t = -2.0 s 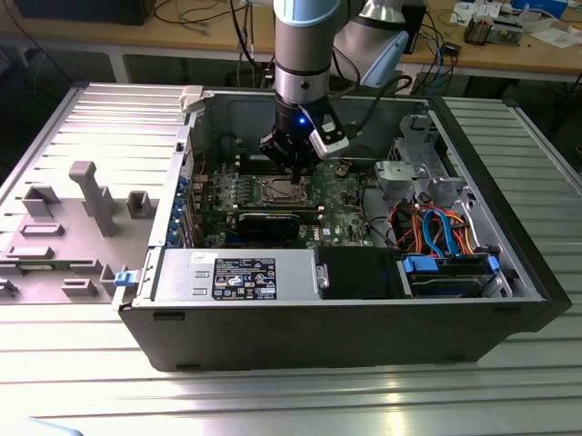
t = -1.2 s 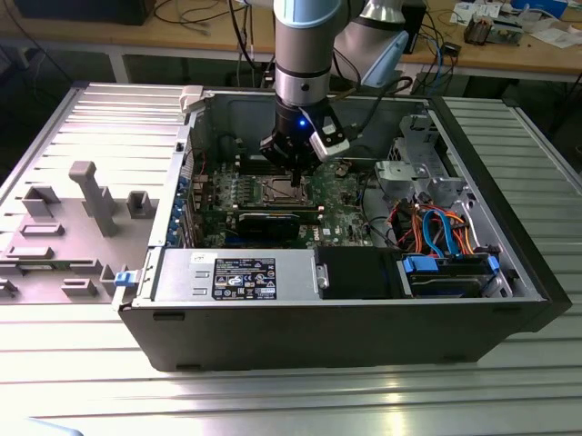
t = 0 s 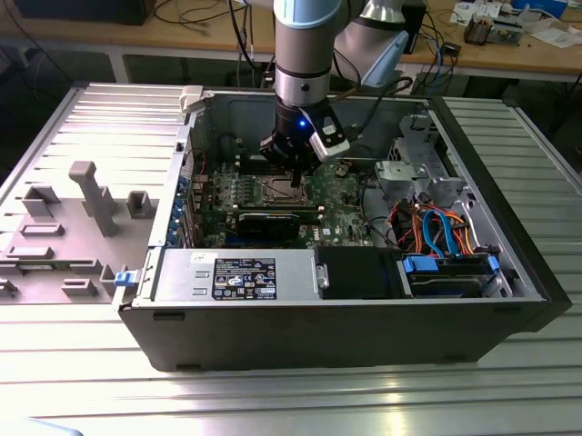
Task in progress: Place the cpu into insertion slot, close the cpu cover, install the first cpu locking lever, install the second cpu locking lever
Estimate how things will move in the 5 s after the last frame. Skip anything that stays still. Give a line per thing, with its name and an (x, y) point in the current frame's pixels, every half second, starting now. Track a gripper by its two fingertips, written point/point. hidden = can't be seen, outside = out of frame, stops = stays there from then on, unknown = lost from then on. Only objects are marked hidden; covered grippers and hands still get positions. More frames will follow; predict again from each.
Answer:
gripper: (296, 184)/(296, 184) (296, 182)/(296, 182) (295, 179)/(295, 179) (295, 181)/(294, 181) (295, 187)/(295, 187) (294, 187)/(294, 187) (293, 188)/(293, 188) (291, 193)/(291, 193) (287, 194)/(287, 194) (286, 197)/(286, 197) (280, 196)/(280, 196)

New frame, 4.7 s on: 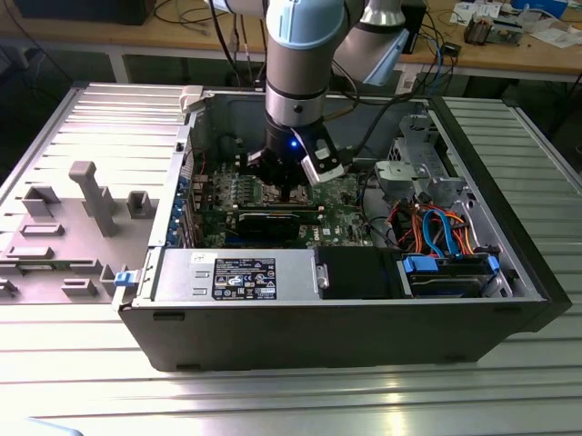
gripper: (286, 197)/(285, 197) (279, 196)/(279, 196) (279, 196)/(279, 196) (279, 196)/(279, 196) (279, 196)/(279, 196) (278, 198)/(278, 198) (275, 198)/(275, 198) (273, 199)/(272, 199) (272, 199)/(272, 199) (269, 201)/(268, 201) (265, 202)/(265, 202)

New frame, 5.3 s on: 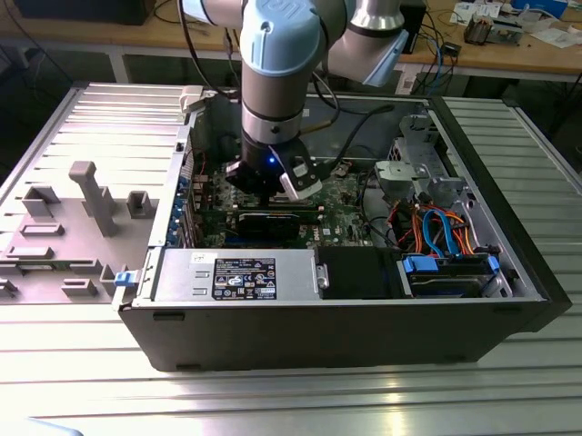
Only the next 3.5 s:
gripper: (265, 202)/(264, 202) (263, 202)/(263, 202) (262, 202)/(262, 202) (261, 203)/(261, 203) (261, 203)/(260, 203) (261, 203)/(260, 203) (257, 195)/(256, 195) (257, 193)/(256, 193)

